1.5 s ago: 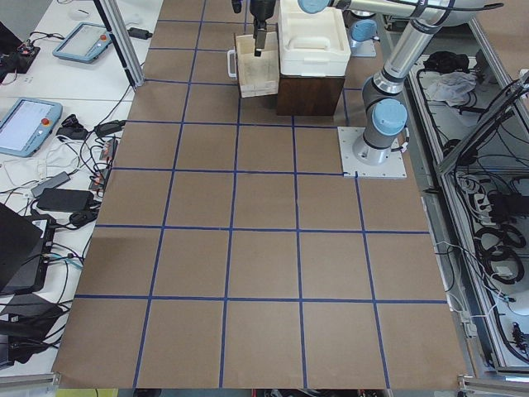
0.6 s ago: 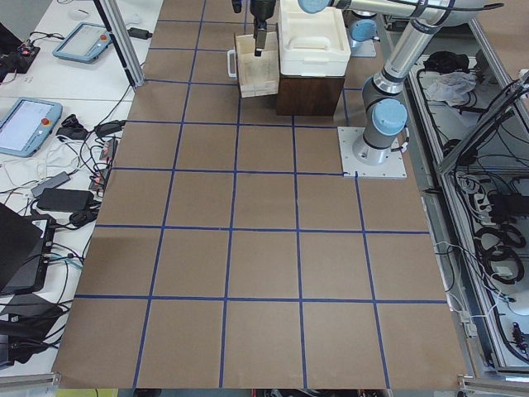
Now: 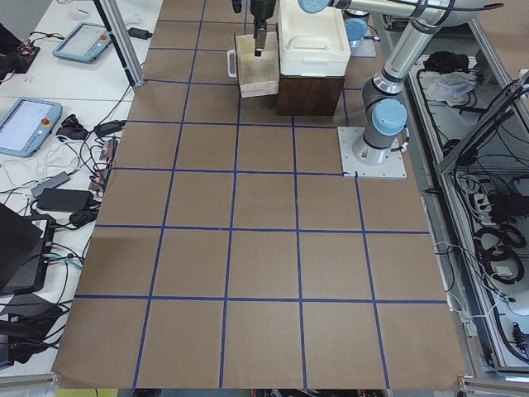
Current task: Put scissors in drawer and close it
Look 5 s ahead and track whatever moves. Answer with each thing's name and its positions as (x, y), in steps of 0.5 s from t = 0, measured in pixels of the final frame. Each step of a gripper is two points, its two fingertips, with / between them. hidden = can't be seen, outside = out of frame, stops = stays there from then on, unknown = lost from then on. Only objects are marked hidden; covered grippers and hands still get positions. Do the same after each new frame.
robot's right gripper: outside outside outside (262, 2)/(247, 0) (265, 8)/(250, 7) (265, 10)/(250, 9) (268, 9)/(253, 9) (268, 10)/(254, 10) (263, 12)/(257, 12) (261, 9)/(256, 9) outside

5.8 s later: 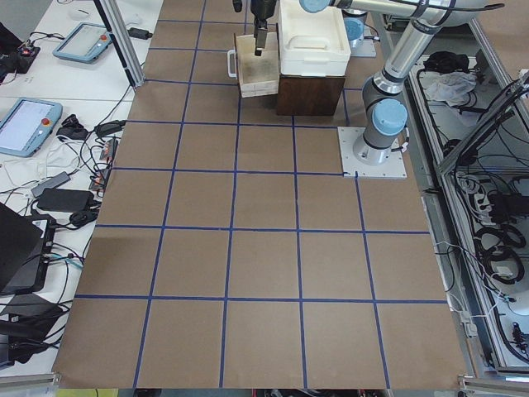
orange-handled scissors: hidden (247, 17) (249, 32) (252, 52) (257, 61) stops
robot's left gripper: (258, 56)/(256, 40) (257, 54)/(256, 37) (257, 50)/(256, 33) (257, 49)/(257, 32) (256, 49)/(256, 33) (256, 48)/(256, 32) (257, 48)/(257, 32) (254, 48)/(254, 32) (243, 47)/(243, 31) (225, 57)/(225, 41) (208, 66)/(209, 52)
robot's right gripper: outside (250, 8)/(243, 7) (252, 33)/(245, 32) (256, 54)/(249, 53) (262, 61)/(255, 60) (265, 64)/(258, 64) (267, 65)/(256, 64) (257, 43)/(237, 40) (254, 6)/(235, 1) outside outside

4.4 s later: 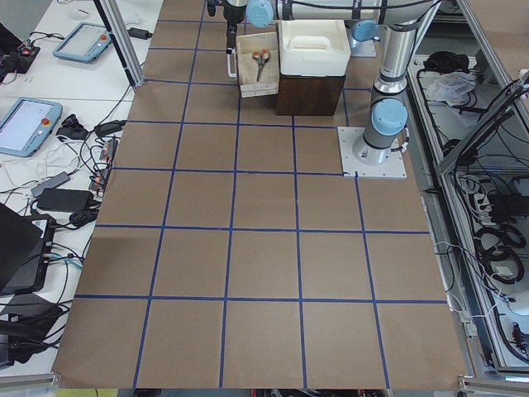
wooden drawer with white handle: (257, 65) (257, 65) (257, 65) (257, 65) (257, 65) (257, 65) (259, 64) (266, 63) (275, 62) (284, 61) (290, 60)
robot's left gripper: (228, 55)/(228, 39) (210, 64)/(211, 50) (207, 75)/(208, 62) (209, 82)/(209, 69) (218, 87)/(218, 74) (226, 88)/(225, 75) (233, 84)/(231, 72) (237, 80)/(235, 68) (243, 74)/(241, 63) (256, 73)/(253, 62) (269, 72)/(266, 62)

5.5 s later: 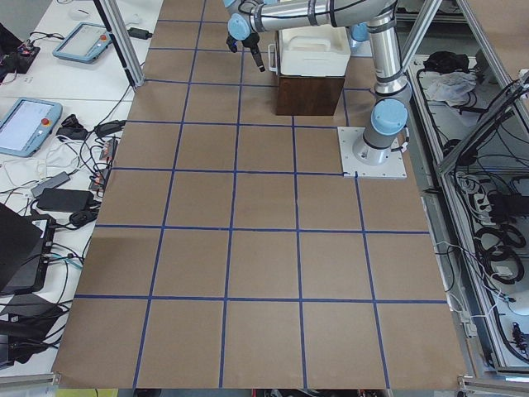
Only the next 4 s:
robot's left gripper: (264, 72)/(260, 61) (252, 60)/(249, 47) (253, 39)/(252, 24) (260, 34)/(259, 20) (253, 40)/(257, 25) (254, 43)/(258, 28) (252, 47)/(254, 31) stops

